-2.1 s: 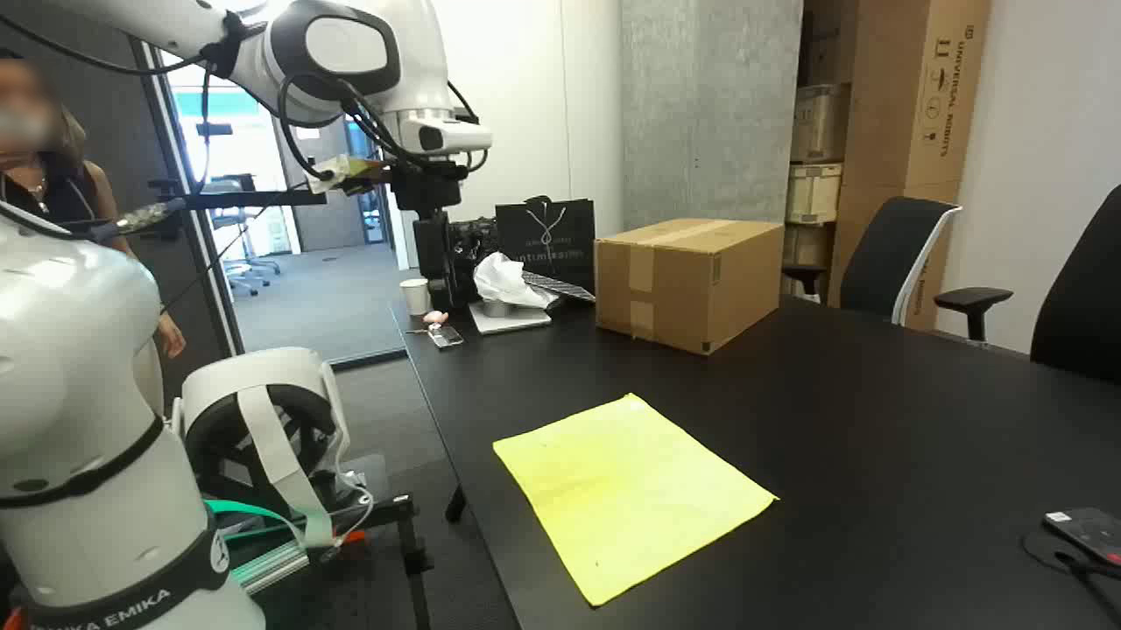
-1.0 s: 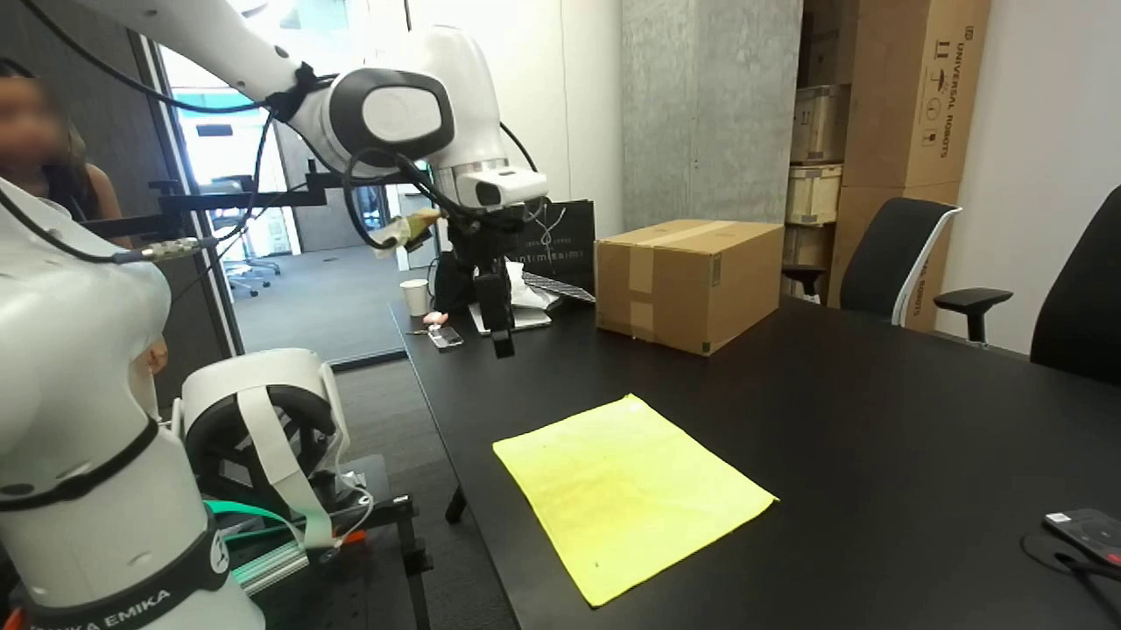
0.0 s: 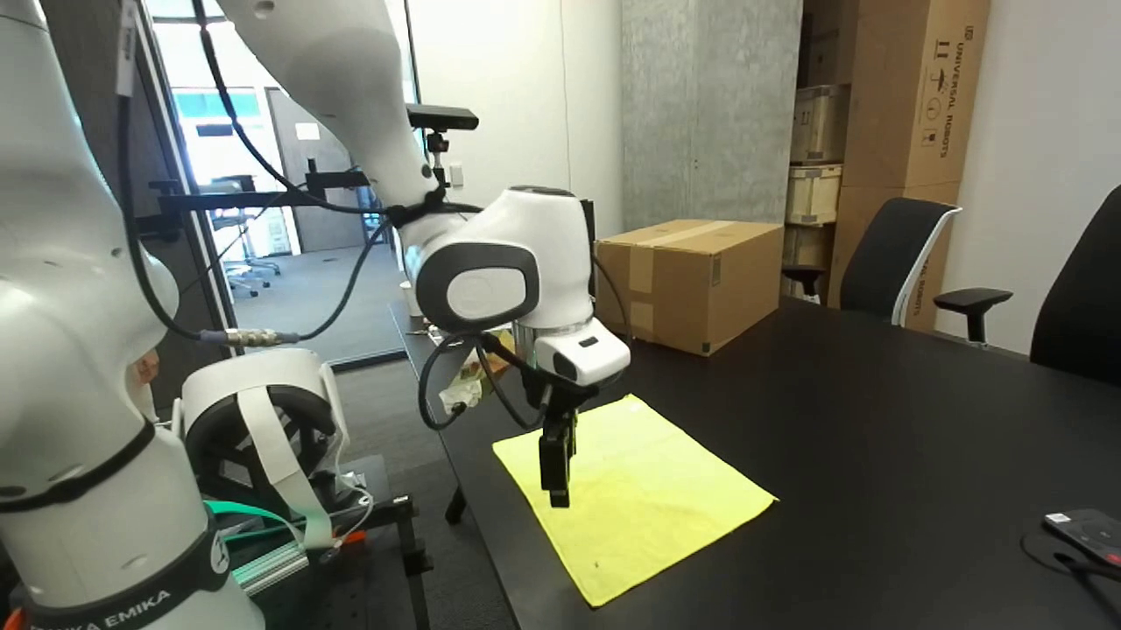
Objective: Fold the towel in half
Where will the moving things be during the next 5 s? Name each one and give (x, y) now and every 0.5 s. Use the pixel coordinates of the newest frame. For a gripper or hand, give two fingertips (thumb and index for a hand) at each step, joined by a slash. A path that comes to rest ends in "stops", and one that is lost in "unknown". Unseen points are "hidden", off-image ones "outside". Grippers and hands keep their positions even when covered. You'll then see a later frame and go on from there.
human hand on the right: (133, 383)/(140, 389) (137, 380)/(144, 385) (137, 379)/(144, 384) (138, 378)/(144, 384) (138, 378)/(144, 383) (137, 380)/(144, 385) (137, 379)/(144, 385) (139, 377)/(146, 383) (142, 376)/(149, 382) (146, 376)/(153, 382) (155, 374)/(162, 381)
gripper: (563, 503)/(568, 455) (577, 565)/(578, 510) (591, 593)/(587, 534) (621, 621)/(611, 555) (628, 619)/(612, 553) (632, 622)/(608, 558) (630, 612)/(603, 551) (624, 598)/(597, 546) (617, 591)/(606, 571) (603, 584)/(601, 580) (629, 550)/(627, 546)

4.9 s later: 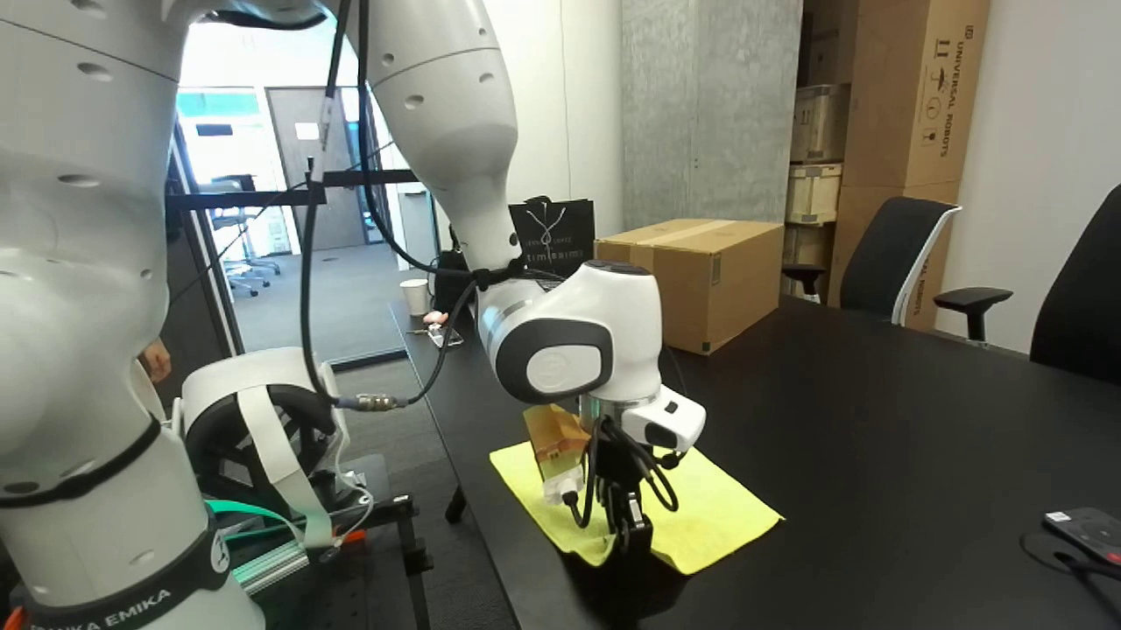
yellow towel: (634, 495) (642, 484) (648, 476) stops
human hand on the right: (151, 374)/(158, 382) (180, 371)/(187, 378) (193, 364)/(201, 371) (189, 362)/(198, 369) (185, 365)/(192, 372) (173, 367)/(181, 374) stops
gripper: (623, 555)/(621, 552) (666, 513)/(664, 510) (699, 466)/(698, 463) (730, 487)/(722, 468) (704, 466)/(693, 432) (590, 430)/(583, 406) (538, 440)/(530, 416) (534, 462)/(524, 434) (538, 480)/(526, 450) (542, 487)/(527, 456) (549, 497)/(532, 465)

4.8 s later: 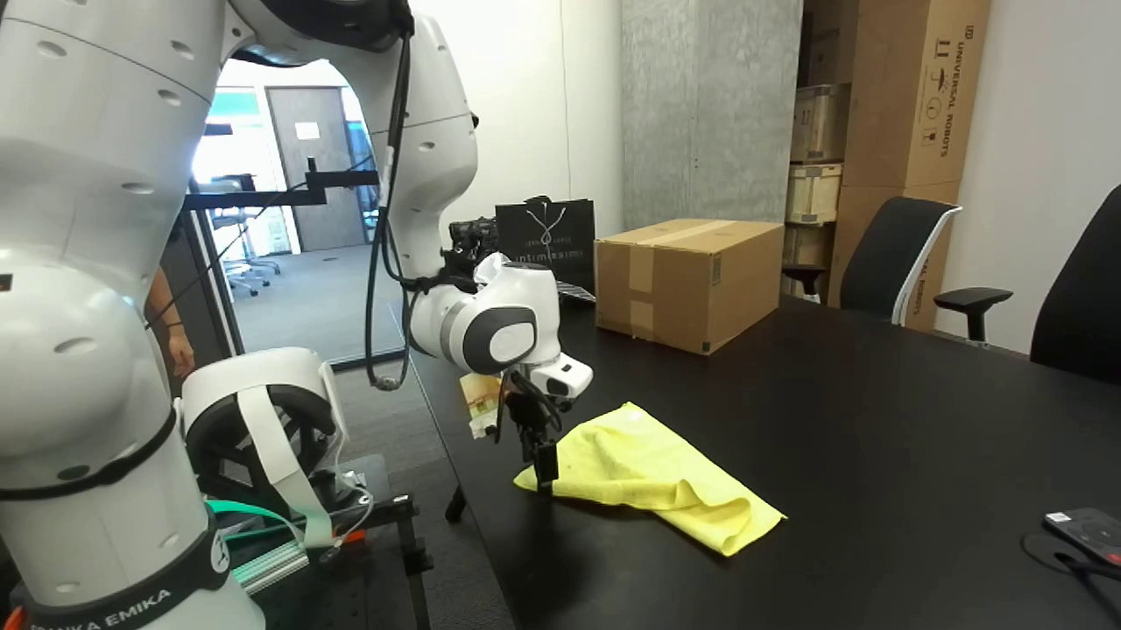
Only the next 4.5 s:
yellow towel: (652, 476) (655, 476) (659, 477) (667, 477) (676, 477) stops
human hand on the right: (175, 371)/(184, 378) (175, 372)/(184, 379) (176, 373)/(185, 380) (182, 371)/(192, 378) (193, 366)/(204, 372) stops
human hand on the left: outside outside outside outside outside (216, 266)/(236, 272) (211, 239)/(228, 244) outside outside outside
gripper: (545, 493)/(529, 462) (553, 493)/(538, 467) (557, 482)/(552, 474) (570, 464)/(567, 461) (595, 425)/(593, 424) (625, 405)/(622, 404) (650, 389)/(634, 385) (652, 366)/(621, 359) (594, 372)/(573, 357) (517, 362)/(515, 338)

